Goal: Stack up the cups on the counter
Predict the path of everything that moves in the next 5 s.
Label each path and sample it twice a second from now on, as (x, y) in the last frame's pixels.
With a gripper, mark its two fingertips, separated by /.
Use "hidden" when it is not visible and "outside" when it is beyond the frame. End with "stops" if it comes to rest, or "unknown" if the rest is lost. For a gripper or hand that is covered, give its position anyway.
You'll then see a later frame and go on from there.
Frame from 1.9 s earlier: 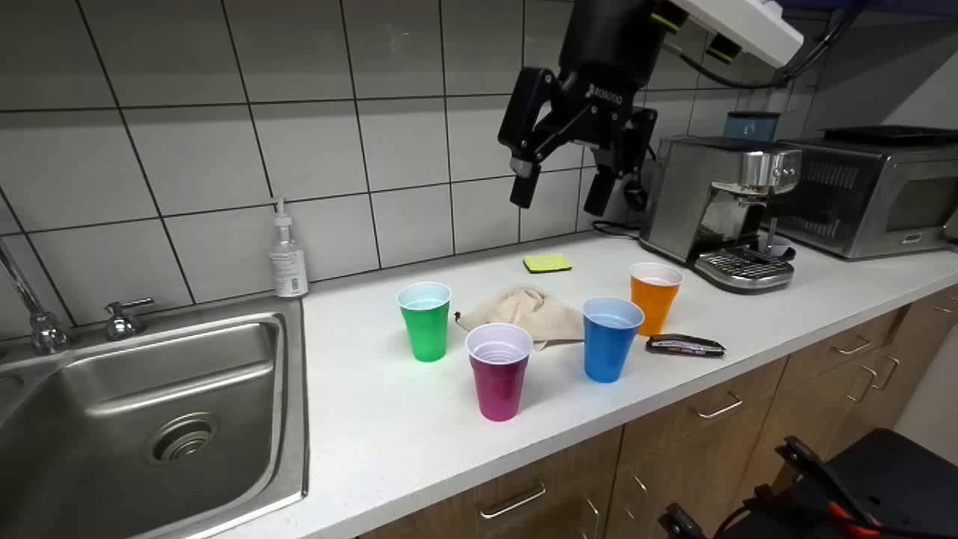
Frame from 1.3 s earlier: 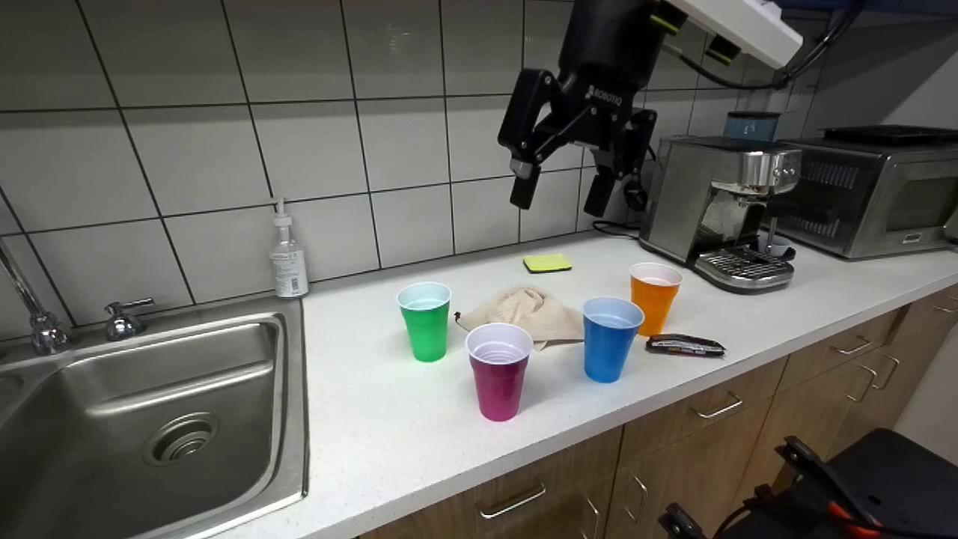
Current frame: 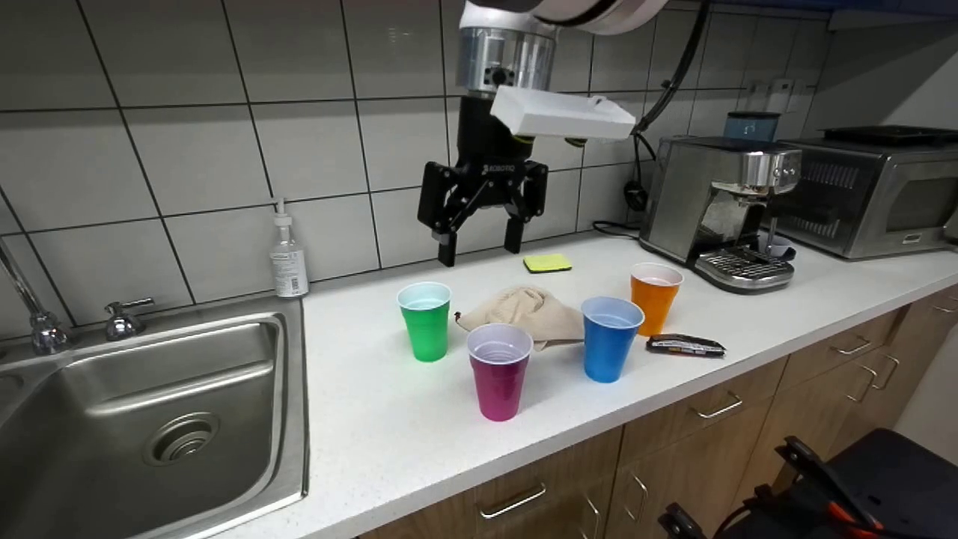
green plastic cup: (425, 322) (425, 322) (425, 322) (425, 322) (425, 322) (424, 321) (419, 319) (416, 318) (416, 313) (419, 297) (426, 281)
gripper: (509, 249)/(451, 263) (475, 254)/(423, 274) (448, 259)/(400, 279) (429, 277)/(384, 297) (420, 292)/(375, 311) (412, 301)/(367, 322) (403, 310)/(371, 324) (391, 315)/(385, 318) (396, 300)/(394, 301) (398, 275)/(395, 276) (404, 254)/(401, 255)

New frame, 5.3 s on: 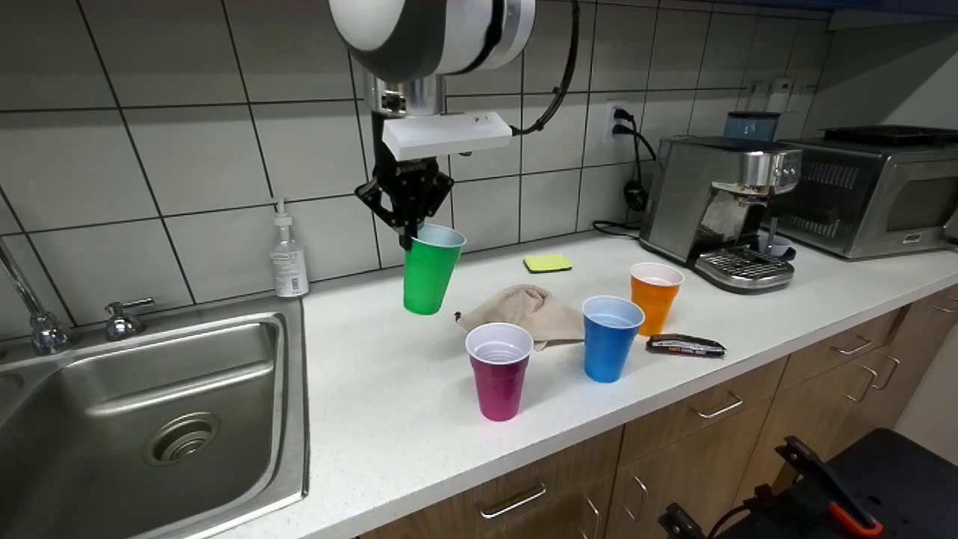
green plastic cup: (431, 269) (453, 270) (481, 275) (495, 285) (509, 295) (511, 306) (507, 313) (502, 344) (498, 363) stops
gripper: (410, 245)/(407, 246) (429, 243)/(426, 244) (455, 249)/(453, 250) (474, 262)/(471, 263) (487, 271)/(484, 272) (489, 284)/(486, 286) (485, 289)/(482, 291) (477, 292)/(472, 295) (490, 279)/(458, 299) (514, 265)/(463, 289) (537, 272)/(483, 292)

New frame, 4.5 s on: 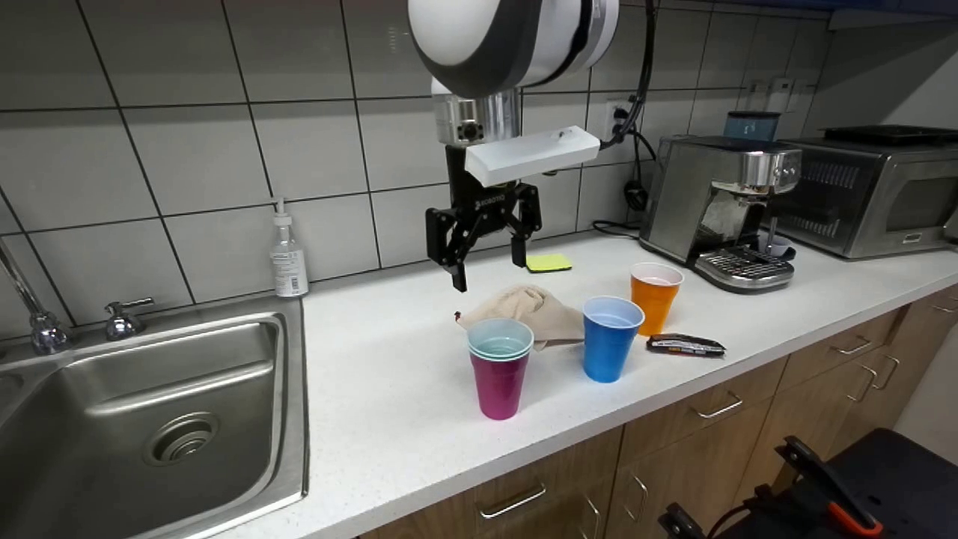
gripper: (516, 265)/(464, 289) (539, 273)/(485, 292) (570, 275)/(515, 292) (589, 273)/(535, 286) (603, 265)/(552, 276) (613, 264)/(567, 275) (613, 275)/(570, 286) (618, 290)/(577, 303) (620, 305)/(580, 320) (618, 315)/(579, 331) (610, 326)/(586, 337)

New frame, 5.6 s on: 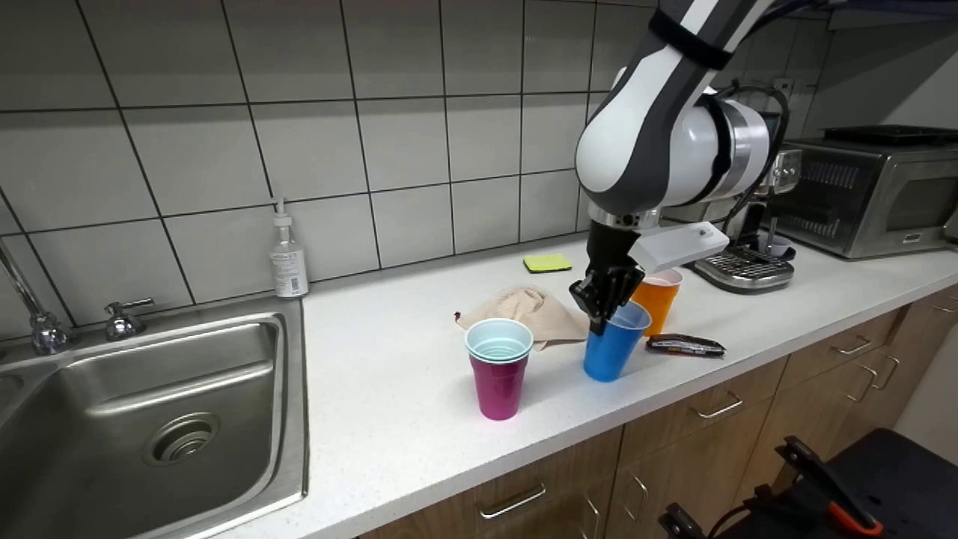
blue plastic cup: (614, 340) (594, 313) (574, 286) (554, 259) (527, 241) (507, 235) (505, 243) (507, 255) (503, 273) (502, 286) (503, 296)
gripper: (599, 332)/(598, 333) (594, 319)/(592, 320) (569, 286)/(567, 287) (540, 252)/(538, 253) (510, 231)/(508, 232) (485, 226)/(483, 227) (479, 237)/(477, 238) (484, 247)/(481, 249) (476, 267)/(474, 268) (476, 279)/(473, 281) (478, 286)/(475, 287)

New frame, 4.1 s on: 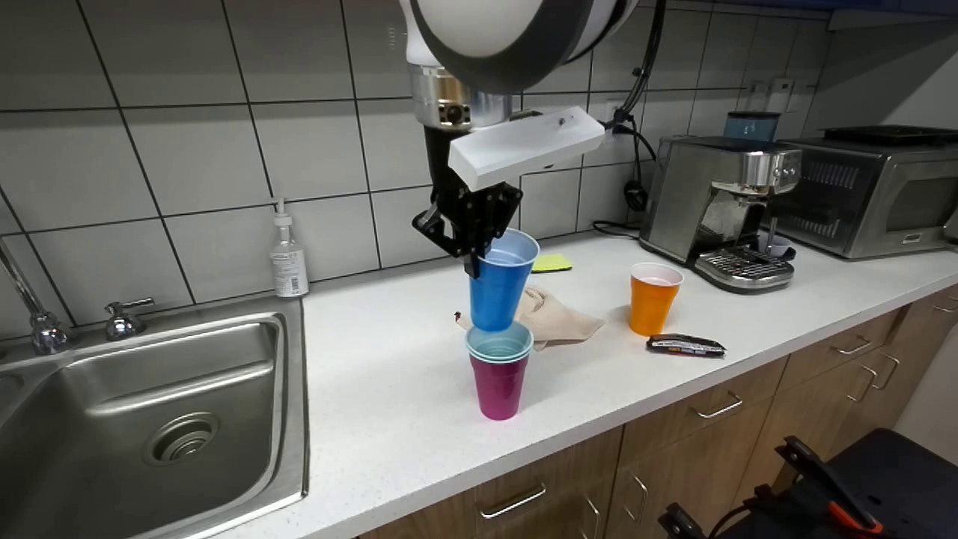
blue plastic cup: (501, 279) (502, 288) (503, 298) (502, 320) (499, 349) (498, 358) stops
gripper: (475, 271)/(473, 273) (477, 281)/(474, 282) (478, 289)/(475, 290) (480, 302)/(477, 303) (483, 311)/(477, 314) (499, 295)/(461, 316) (520, 280)/(466, 305) (552, 275)/(500, 296) (595, 269)/(546, 285) (633, 262)/(589, 275) (659, 262)/(618, 272)

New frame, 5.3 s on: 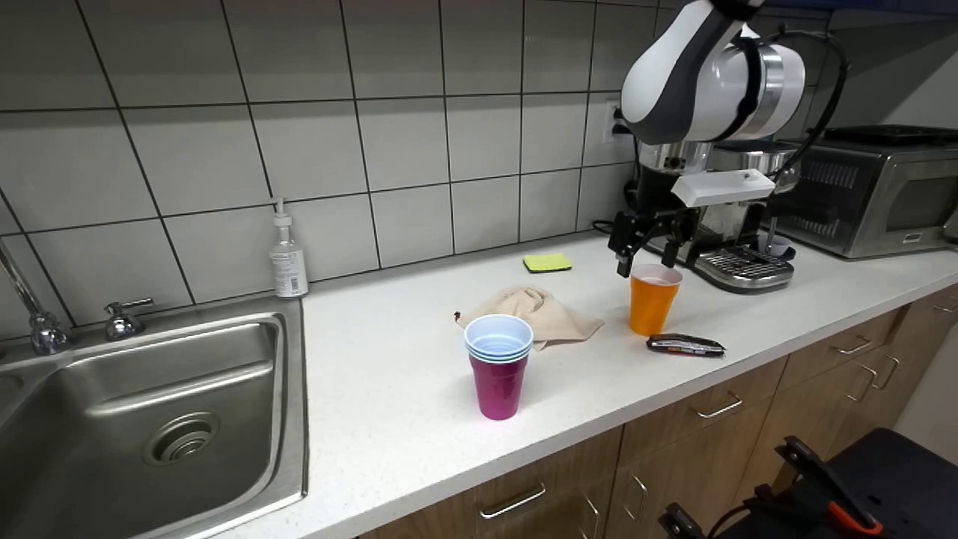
orange plastic cup: (653, 298) (653, 298) (653, 298) (651, 296) (647, 291) (643, 285) (625, 272) (596, 251) (567, 233) (541, 228) (509, 231)
gripper: (666, 265)/(627, 276) (655, 267)/(618, 279) (647, 278)/(611, 290) (647, 291)/(621, 300) (640, 296)/(634, 298) (634, 287)/(633, 287) (615, 260)/(613, 261) (579, 238)/(578, 238) (551, 222)/(549, 223) (524, 216)/(522, 217) (487, 219)/(485, 220)

